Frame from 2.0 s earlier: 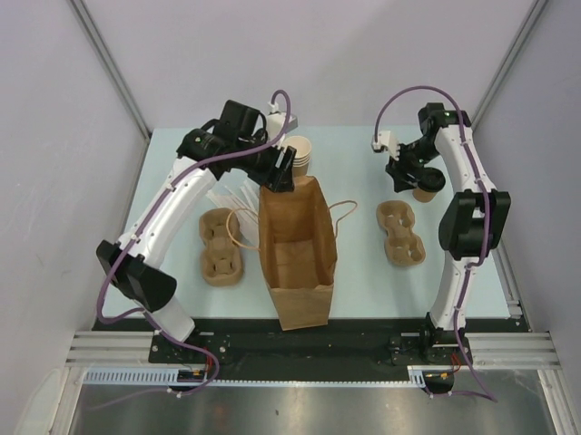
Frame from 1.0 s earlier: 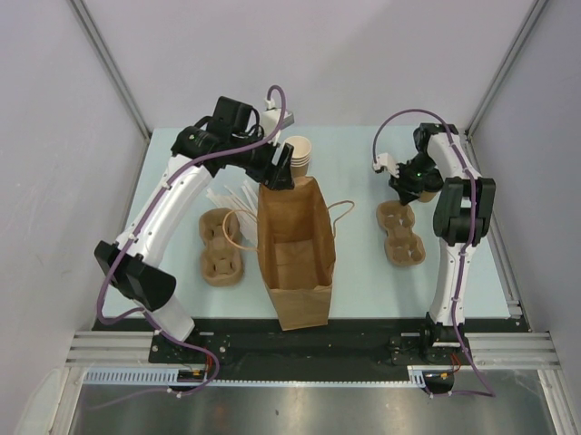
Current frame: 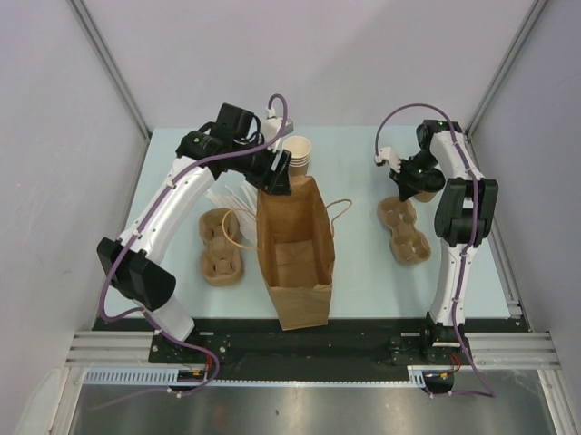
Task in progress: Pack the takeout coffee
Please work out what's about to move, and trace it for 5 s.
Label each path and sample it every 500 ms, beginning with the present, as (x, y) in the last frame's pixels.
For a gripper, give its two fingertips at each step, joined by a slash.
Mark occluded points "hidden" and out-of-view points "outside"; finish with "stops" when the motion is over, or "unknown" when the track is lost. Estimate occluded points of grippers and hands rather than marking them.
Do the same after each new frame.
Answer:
brown paper bag: (296, 252) (293, 250) (306, 247) (318, 243) (325, 243) (328, 244) (327, 247) (324, 251) (328, 253) (330, 253) (333, 251)
brown pulp cup carrier: (403, 231) (412, 143) (340, 136) (307, 179) (313, 177) (318, 203) (321, 236) (323, 264) (322, 264) (326, 266) (329, 265)
robot's left gripper: (275, 182)/(290, 192) (274, 180)/(287, 189) (278, 181)/(284, 184) (285, 184)/(286, 185) (290, 183)/(290, 184) (293, 186)/(293, 186) (295, 191)/(295, 191) (296, 195)/(296, 195) stops
robot's right gripper: (402, 199)/(402, 199) (442, 118)/(442, 118) (398, 80)/(398, 80) (320, 153)/(320, 153) (339, 140)/(339, 140) (338, 154)/(338, 154) (328, 210)/(328, 210) (323, 235)/(323, 235) (322, 232)/(322, 232) (315, 239)/(316, 222) (302, 222)/(306, 187)

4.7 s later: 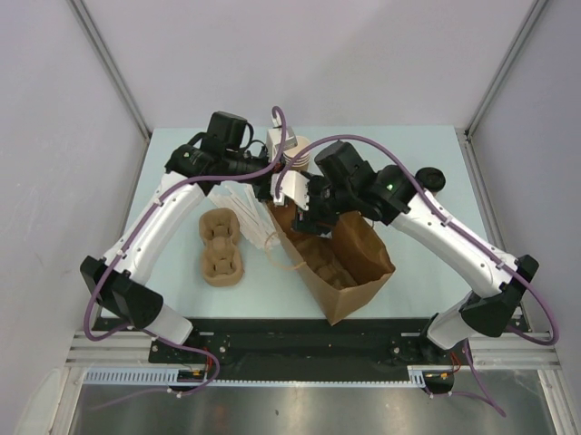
brown paper bag: (331, 253) (334, 250) (337, 247) (340, 244) stops
coffee cup with black lid: (428, 185) (428, 185) (428, 185) (428, 185) (428, 185) (428, 185) (428, 183) (427, 182) (429, 180) (417, 156) (365, 118)
robot's left gripper: (296, 196)/(296, 196) (295, 195)/(295, 196) (307, 193)/(307, 195) (319, 183)/(319, 184) (331, 177)/(333, 183) (327, 165)/(336, 185) (313, 139)/(325, 160) (309, 139)/(322, 159) (303, 135)/(317, 155) (282, 122)/(299, 139) (238, 136)/(258, 146)
robot's right gripper: (304, 229)/(306, 200) (313, 202)/(325, 160) (384, 151)/(414, 133) (426, 157)/(457, 153) (435, 162)/(465, 161) (427, 171)/(454, 169) (415, 175)/(441, 172) (418, 174)/(441, 170) (414, 177)/(438, 171) (423, 158)/(449, 149) (363, 112)/(387, 87)

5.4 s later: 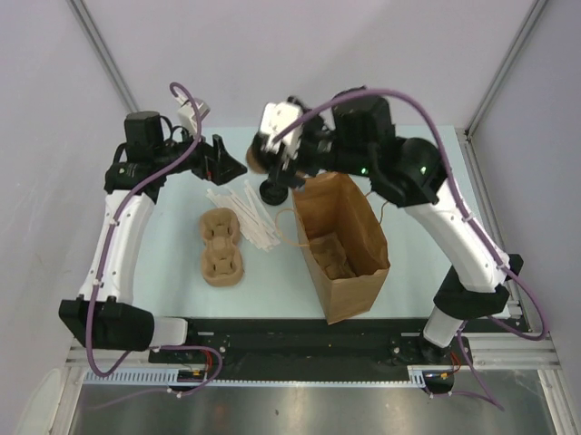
coffee cup with black lid: (265, 156) hidden hidden hidden (255, 287) stops
robot's left gripper: (224, 157)/(245, 168) (182, 156)/(208, 158) (182, 154)/(207, 157) (184, 158)/(209, 161) (184, 160)/(209, 162) (184, 164)/(208, 166) (184, 166)/(208, 168) (187, 171)/(210, 173) (195, 188)/(217, 192) (211, 195)/(232, 207) (220, 199)/(239, 213)
robot's right gripper: (268, 168)/(278, 127) (250, 268)/(242, 229) (262, 296)/(253, 264) (248, 301)/(242, 270) (250, 298)/(246, 268) (252, 301)/(248, 272) (250, 305)/(246, 272) (217, 301)/(209, 260) (210, 187)/(220, 134) (334, 145)/(351, 109) (327, 177)/(330, 151)

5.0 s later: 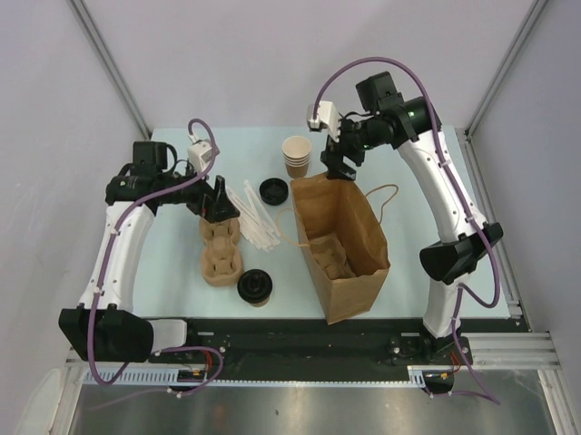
brown paper bag: (340, 244) (339, 241) (340, 234) (347, 234) (348, 234) (350, 233) (350, 233) (350, 233) (349, 233) (345, 239) (343, 245)
brown pulp cup carrier: (332, 261) (330, 258) (333, 252) (338, 250) (338, 250) (339, 250) (339, 250) (339, 250) (339, 250) (335, 253) (332, 259)
coffee cup with black lid: (255, 287) (255, 287) (255, 287) (255, 287) (255, 287) (255, 287) (255, 287) (255, 287) (255, 287) (255, 275) (248, 225)
robot's left gripper: (220, 198)/(239, 213) (219, 202)/(237, 219) (241, 233)/(250, 260) (250, 253)/(255, 283) (255, 261)/(257, 293) (257, 265)/(258, 296) (258, 266)/(259, 297) (257, 268)/(258, 299) (257, 270)/(258, 297) (255, 264)/(258, 291) (236, 210)/(253, 235)
robot's right gripper: (327, 177)/(331, 150) (325, 172)/(325, 172) (342, 162)/(342, 162) (345, 174)/(345, 174) (347, 177)/(347, 177) (347, 178)/(347, 178) (347, 178)/(347, 178) (347, 178)/(347, 178) (347, 178)/(347, 178) (346, 180)/(346, 180) (339, 188)/(339, 188)

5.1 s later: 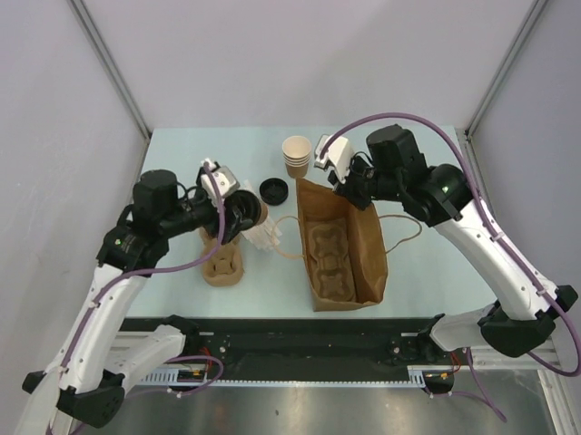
brown paper bag: (342, 247) (343, 246) (346, 245) (347, 242) (348, 241) (343, 245) (334, 250) (334, 249) (328, 239) (331, 243) (333, 245)
coffee cup with black lid: (245, 210) (262, 180) (304, 198) (328, 220) (332, 230) (326, 230) (317, 224) (317, 232) (311, 234) (308, 230) (306, 231)
robot's left gripper: (233, 194)/(251, 220) (242, 158)/(260, 192) (294, 181)/(300, 220) (328, 196)/(331, 233) (330, 209)/(335, 241) (316, 199)/(322, 230) (319, 204)/(321, 236) (322, 214)/(323, 246) (313, 213)/(315, 243) (306, 206)/(309, 235) (308, 213)/(310, 241)
robot's right gripper: (335, 190)/(335, 190) (339, 184)/(339, 184) (344, 181)/(344, 181) (339, 181)/(339, 181) (349, 178)/(349, 178) (363, 193)/(363, 193) (368, 193)/(383, 192) (333, 182)/(349, 164) (342, 169)/(342, 169) (358, 192)/(358, 192) (350, 189)/(371, 169)

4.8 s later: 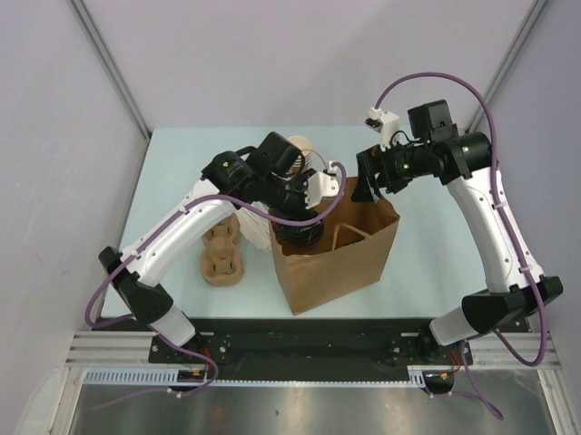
brown paper bag: (333, 245) (333, 245) (330, 241) (316, 229) (309, 237) (306, 245) (302, 251) (302, 253) (304, 256) (305, 256) (309, 256)
coffee cup with black lid: (306, 228) (307, 235) (302, 237) (291, 238) hidden hidden hidden hidden hidden hidden hidden
white wrapped straw: (259, 215) (259, 215) (259, 215) hidden (252, 200) stops
robot's left gripper: (305, 210)/(308, 239) (308, 218)/(310, 247) (303, 220)/(305, 249) (293, 223)/(296, 253) (288, 228)/(292, 259) (294, 226)/(300, 257) (304, 221)/(310, 252) (317, 230)/(319, 260) (320, 231)/(322, 260) stops
robot's right gripper: (352, 198)/(374, 186) (335, 191)/(345, 167) (328, 184)/(328, 184) (329, 182)/(329, 182) (324, 194)/(324, 194) (324, 209)/(324, 209) (323, 211)/(323, 211) (322, 211)/(322, 211) (319, 214)/(319, 214) stops

